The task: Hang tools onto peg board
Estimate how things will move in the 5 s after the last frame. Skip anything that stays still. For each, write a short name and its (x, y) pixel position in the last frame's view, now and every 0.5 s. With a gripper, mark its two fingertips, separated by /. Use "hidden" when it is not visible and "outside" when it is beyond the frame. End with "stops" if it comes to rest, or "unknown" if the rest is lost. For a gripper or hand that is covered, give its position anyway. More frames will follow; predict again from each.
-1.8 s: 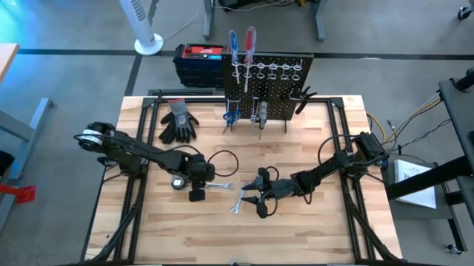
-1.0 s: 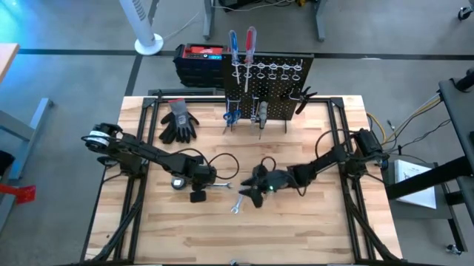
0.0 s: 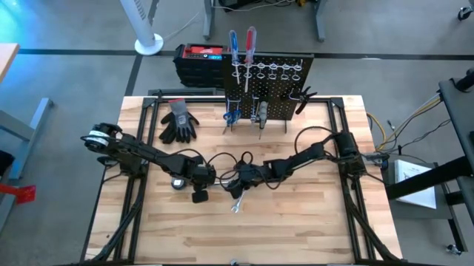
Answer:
large silver wrench: (216, 183) (216, 183) (216, 182) (225, 174) (241, 159) (250, 148) (258, 137) (261, 132) (255, 123) (253, 120) (253, 120)
robot's left gripper: (206, 181)/(206, 183) (206, 181)/(206, 183) (206, 181)/(206, 183) (210, 170)/(211, 172) (222, 160)/(223, 163) (225, 158)/(227, 162) (231, 161)/(232, 166) (231, 160)/(232, 164) (231, 160)/(232, 164) (230, 163)/(231, 167) (236, 185)/(237, 188)
robot's right gripper: (225, 190)/(231, 186) (226, 186)/(228, 184) (226, 185)/(227, 185) (233, 178)/(233, 178) (244, 169)/(244, 169) (258, 154)/(258, 154) (267, 143)/(267, 143) (265, 143)/(265, 143) (259, 148)/(262, 145) (253, 174)/(256, 164) (249, 185)/(251, 174)

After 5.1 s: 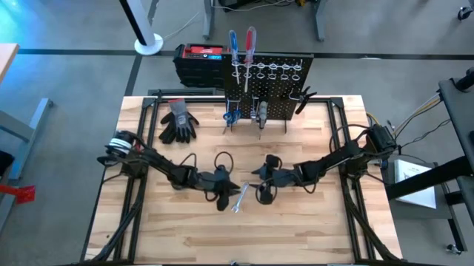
small silver wrench: (240, 198) (241, 198) (241, 198) (242, 199) (243, 199) (243, 196) (247, 191) (250, 187) (250, 187) (250, 184) (250, 171)
robot's right gripper: (249, 184)/(251, 173) (253, 187)/(254, 176) (252, 188)/(250, 177) (248, 194)/(244, 184) (243, 191)/(240, 184) (244, 188)/(244, 187) (251, 183)/(251, 183) (258, 181)/(258, 181) stops

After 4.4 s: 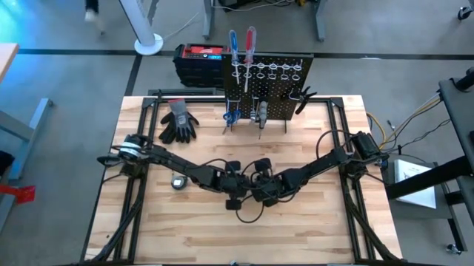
small silver wrench: (250, 186) (250, 173) (251, 160) (251, 147) (251, 141) (250, 135) (251, 129) (253, 126) stops
robot's left gripper: (244, 182)/(244, 189) (242, 184)/(242, 184) (243, 183)/(243, 183) (247, 158)/(247, 158) (246, 145)/(246, 145) (245, 144)/(246, 145) (242, 149)/(246, 154) (234, 167)/(236, 175) (216, 176)/(220, 184) (186, 174)/(192, 183) (178, 171)/(184, 185)
robot's right gripper: (256, 180)/(256, 180) (256, 180)/(256, 180) (259, 181)/(259, 173) (276, 167)/(278, 158) (281, 166)/(283, 158) (280, 166)/(282, 157) (280, 167)/(282, 158) (279, 168)/(281, 159) (276, 169)/(279, 161) (274, 167)/(278, 158) (270, 175)/(276, 161)

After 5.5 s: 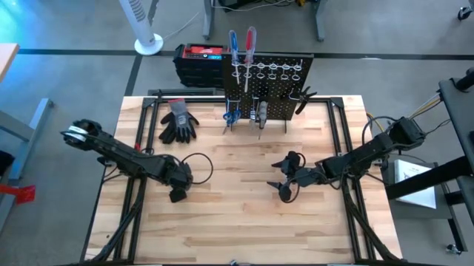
tape measure: hidden hidden hidden (234, 173) (233, 173) (236, 167) (246, 152) (250, 141) (248, 138) stops
robot's left gripper: (176, 175)/(180, 189) (192, 160)/(195, 172) (234, 161)/(233, 173) (242, 167)/(238, 177) (240, 165)/(238, 178) (225, 161)/(227, 176) (203, 160)/(211, 173) stops
robot's right gripper: (267, 182)/(271, 166) (259, 182)/(263, 167) (238, 178)/(242, 168) (235, 177)/(238, 169) (236, 177)/(237, 174) (240, 173)/(242, 170) (249, 157)/(251, 154) (251, 145)/(255, 141) (250, 139)/(253, 135) stops

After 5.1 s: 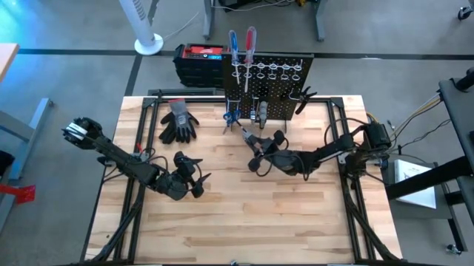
tape measure: (248, 137) (234, 130) (234, 129) (235, 129) (237, 135) (242, 142) (240, 142) (240, 141) (240, 139) (238, 134) (238, 132)
robot's left gripper: (203, 161)/(211, 173) (203, 162)/(211, 174) (203, 162)/(211, 174) (208, 162)/(215, 174) (216, 162)/(219, 169) (226, 163)/(226, 163) (222, 156)/(222, 156) (216, 152)/(216, 152) (208, 142)/(208, 142) (202, 143)/(202, 143) (196, 147)/(196, 147)
robot's right gripper: (248, 141)/(251, 138) (242, 152)/(251, 142) (244, 164)/(252, 152) (263, 161)/(266, 153) (278, 155)/(278, 155) (288, 156)/(288, 156) (308, 148)/(308, 148) (307, 152)/(307, 152) (310, 147)/(310, 147) (311, 147)/(311, 147) (305, 152)/(305, 152)

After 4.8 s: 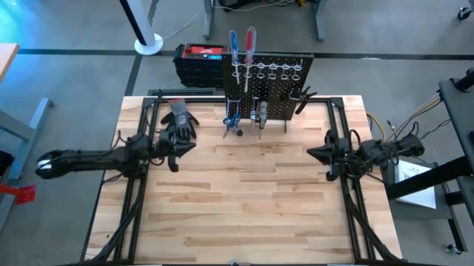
robot's left gripper: (196, 145)/(196, 145) (195, 152)/(195, 152) (187, 150)/(187, 150) (188, 154)/(188, 154) (188, 156)/(188, 156) (189, 156)/(189, 156) (192, 158)/(192, 158) stops
robot's right gripper: (307, 151)/(307, 151) (303, 155)/(303, 155) (305, 153)/(305, 153) (305, 155)/(305, 155) (304, 162)/(304, 162) (302, 155)/(302, 155) stops

